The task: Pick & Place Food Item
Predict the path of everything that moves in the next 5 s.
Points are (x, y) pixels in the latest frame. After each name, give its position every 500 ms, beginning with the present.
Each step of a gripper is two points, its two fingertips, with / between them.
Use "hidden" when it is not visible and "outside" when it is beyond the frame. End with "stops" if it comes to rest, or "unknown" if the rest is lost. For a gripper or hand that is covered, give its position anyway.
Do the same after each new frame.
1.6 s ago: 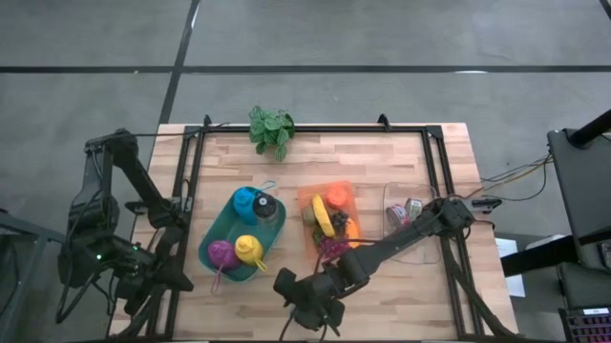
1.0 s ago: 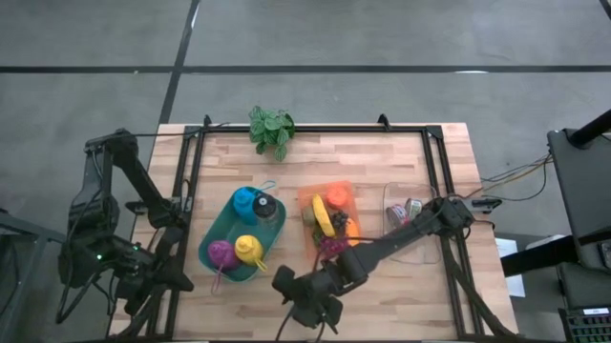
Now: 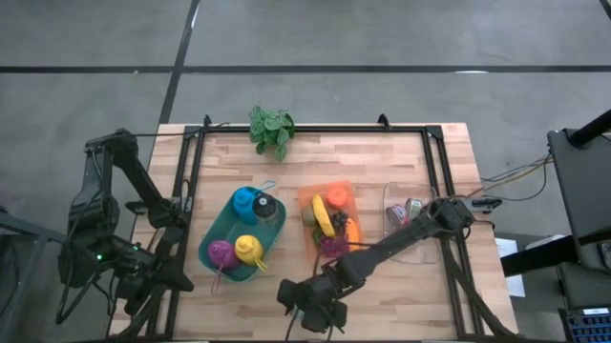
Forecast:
silver tin can: hidden hidden (303, 310) (301, 308) (300, 306) (300, 306) (304, 299) (324, 278) hidden (404, 237) (401, 237)
robot's right gripper: (310, 325)/(287, 315) (308, 313)/(289, 303) (311, 311)/(293, 301) (302, 308)/(294, 303) (301, 306)/(294, 301) (300, 307)/(294, 301) (303, 302)/(297, 295) (348, 271)/(342, 263) (387, 239)/(385, 230) (402, 231)/(403, 223) (396, 237)/(398, 231)

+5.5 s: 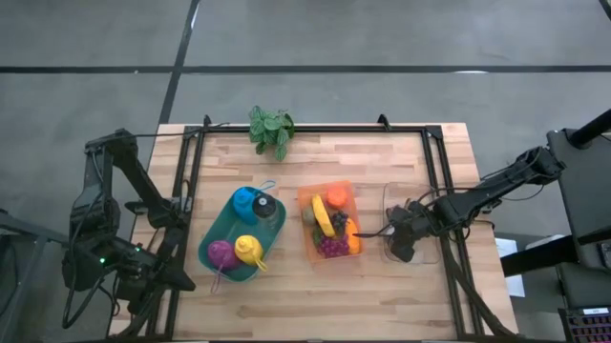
robot's right gripper: (393, 240)/(396, 234) (393, 242)/(399, 231) (390, 241)/(398, 229) (388, 223)/(396, 210) (360, 204)/(365, 186) (345, 202)/(347, 183) (381, 197)/(383, 181) (401, 199)/(399, 185) (391, 222)/(388, 207) stops

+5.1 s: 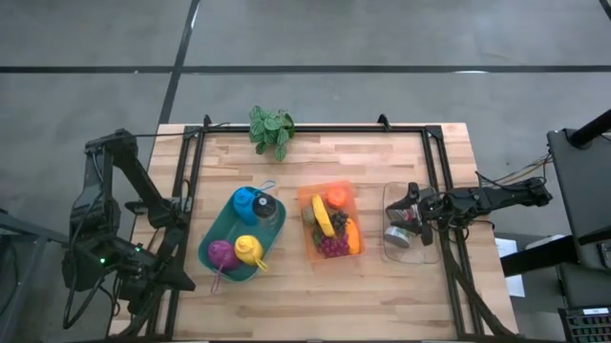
robot's left gripper: (196, 289)/(196, 289) (189, 304)/(189, 304) (165, 296)/(165, 297) (170, 257)/(170, 257) (180, 275)/(180, 275) (187, 283)/(187, 283) stops

